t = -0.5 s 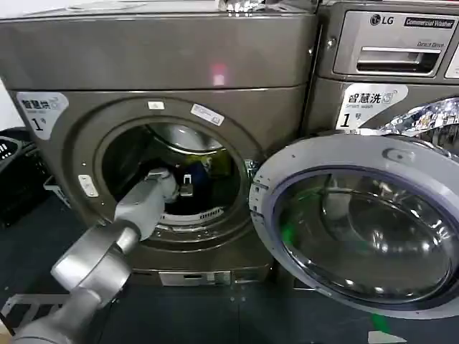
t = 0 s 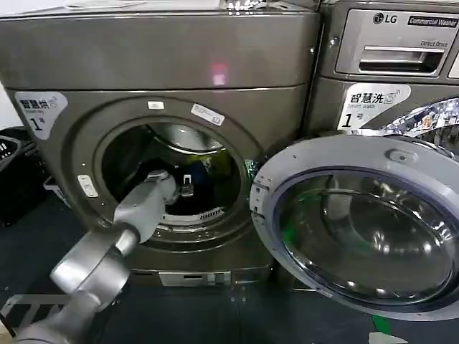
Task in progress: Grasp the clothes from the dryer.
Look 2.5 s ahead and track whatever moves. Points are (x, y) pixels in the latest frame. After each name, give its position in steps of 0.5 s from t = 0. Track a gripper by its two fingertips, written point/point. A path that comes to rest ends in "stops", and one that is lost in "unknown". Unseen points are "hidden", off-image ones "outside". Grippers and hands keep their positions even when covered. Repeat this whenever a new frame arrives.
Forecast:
dark blue garment: (196, 179) (196, 178) (200, 173) (203, 168) (201, 172) (199, 176)
robot gripper: (179, 171)/(182, 179) (183, 167)/(187, 171) (190, 158)/(195, 161) (188, 150)/(193, 151) (186, 153)/(191, 154) (185, 156)/(190, 158)

